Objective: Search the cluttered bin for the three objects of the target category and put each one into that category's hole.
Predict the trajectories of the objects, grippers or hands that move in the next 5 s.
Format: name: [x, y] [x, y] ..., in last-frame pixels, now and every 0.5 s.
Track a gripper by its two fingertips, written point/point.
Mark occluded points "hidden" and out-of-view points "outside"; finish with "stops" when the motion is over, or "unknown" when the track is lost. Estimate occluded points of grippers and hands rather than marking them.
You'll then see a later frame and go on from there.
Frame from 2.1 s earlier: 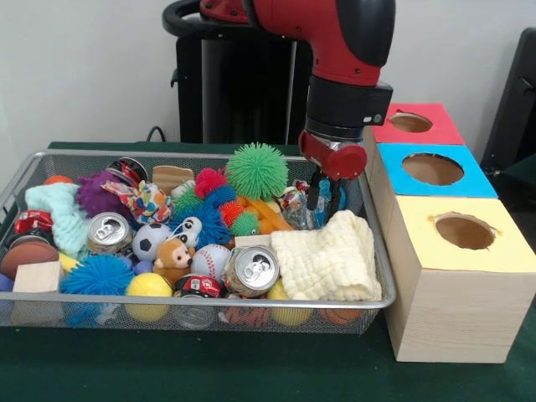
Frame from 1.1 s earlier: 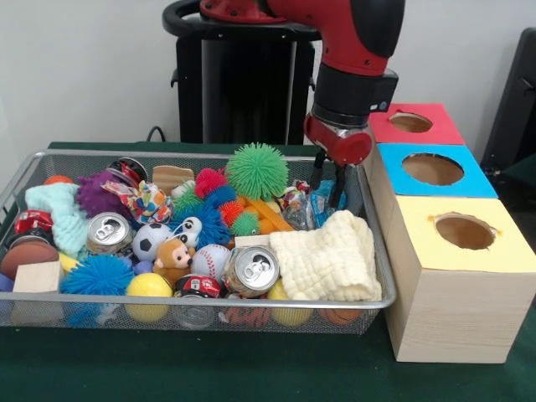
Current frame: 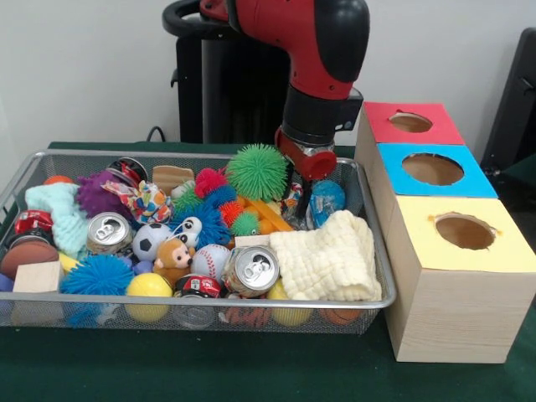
crushed clear plastic bottle with blue label: [317, 214] [318, 213] [320, 212] [322, 211] [320, 211] [318, 210] [319, 208] [325, 208] [329, 205] [329, 181] [323, 146]
gripper: [294, 209]/[282, 194] [299, 212]/[286, 198] [306, 210]/[293, 195] [310, 209]/[298, 197] [305, 208]/[300, 203] [303, 204]/[297, 199] [301, 197]/[296, 192] [310, 200]/[304, 195] [314, 199]/[310, 195] [314, 167]/[313, 167] [304, 127]/[304, 127]

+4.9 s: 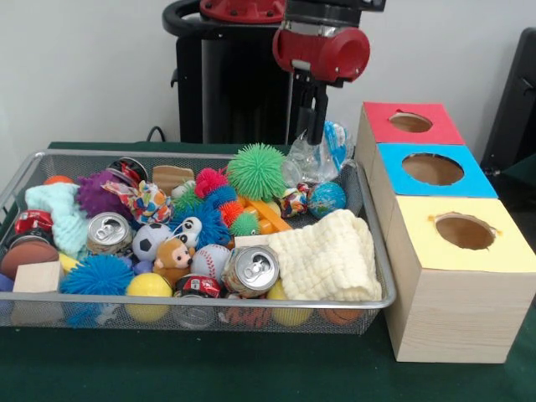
crushed clear plastic bottle with blue label: [318, 153] [342, 116] [387, 95] [421, 88] [427, 108] [421, 136] [402, 154] [409, 157] [446, 156] [457, 160] [440, 166]
gripper: [303, 134]/[302, 134] [332, 96]/[331, 96] [381, 75]/[380, 75] [414, 72]/[413, 71] [418, 96]/[417, 96] [413, 122]/[412, 122] [388, 146]/[387, 146] [401, 149]/[401, 149] [453, 147]/[452, 147] [459, 146]/[458, 146] [428, 156]/[427, 155]

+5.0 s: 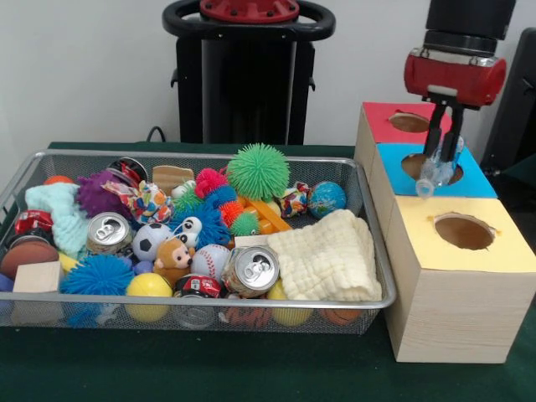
crushed clear plastic bottle with blue label: [440, 166] [415, 167] [412, 164] [362, 204] [326, 220] [320, 222] stops
gripper: [430, 156]/[429, 155] [401, 155]/[400, 155] [421, 157]/[397, 150] [441, 164]/[411, 156] [440, 170]/[410, 161] [437, 176]/[408, 168] [453, 129]/[422, 122] [446, 94]/[415, 88] [324, 111]/[300, 104] [237, 138]/[218, 127] [249, 159]/[228, 147]

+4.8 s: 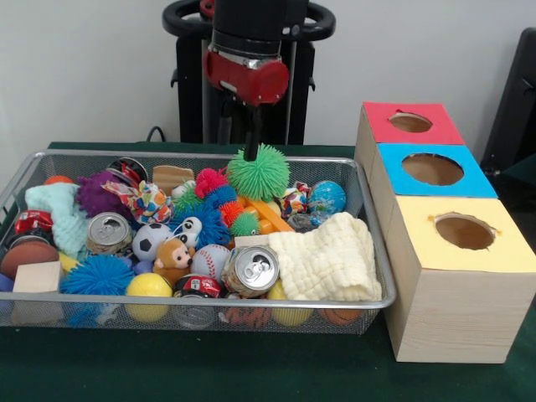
gripper: [239, 152]/[219, 141] [268, 159]/[246, 147] [300, 165]/[277, 156] [305, 180]/[283, 170] [297, 189]/[277, 179] [299, 190]/[278, 180] [304, 190]/[282, 178] [302, 198]/[280, 185] [308, 215]/[284, 202] [334, 246]/[307, 233] [312, 265]/[287, 251]

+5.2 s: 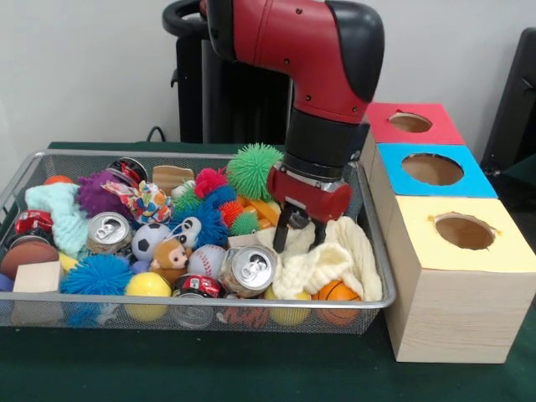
cream quilted cloth: [322, 256] [322, 249] [322, 249] [323, 248] [322, 245] [318, 241] [323, 242] [323, 242] [323, 242] [324, 244] [325, 246]
gripper: [304, 264]/[279, 251] [303, 240]/[280, 228] [342, 216]/[317, 204] [335, 216]/[311, 204] [278, 226]/[257, 214] [277, 221]/[256, 209] [313, 209]/[289, 199] [312, 208]/[288, 198] [281, 212]/[270, 206] [274, 225]/[274, 225] [275, 237]/[275, 237]

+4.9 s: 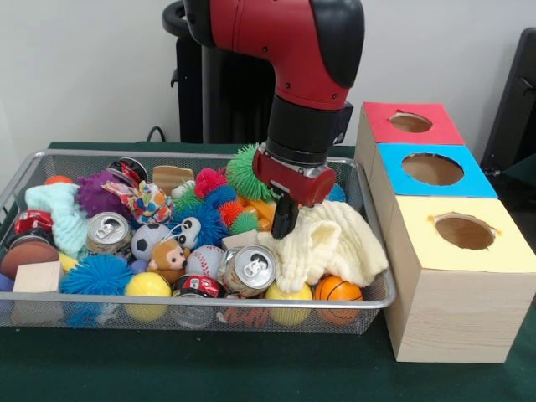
cream quilted cloth: [325, 245] [326, 251] [326, 254] [326, 256] [325, 257] [325, 254] [307, 235] [218, 223] [142, 214] [133, 224] [122, 229]
gripper: [275, 236]/[275, 236] [294, 252]/[270, 239] [313, 255]/[287, 242] [319, 260]/[302, 252] [309, 260]/[309, 260] [297, 252]/[297, 252] [294, 200]/[294, 200] [191, 169]/[191, 169] [92, 164]/[92, 164] [137, 178]/[137, 178] [183, 190]/[158, 179]

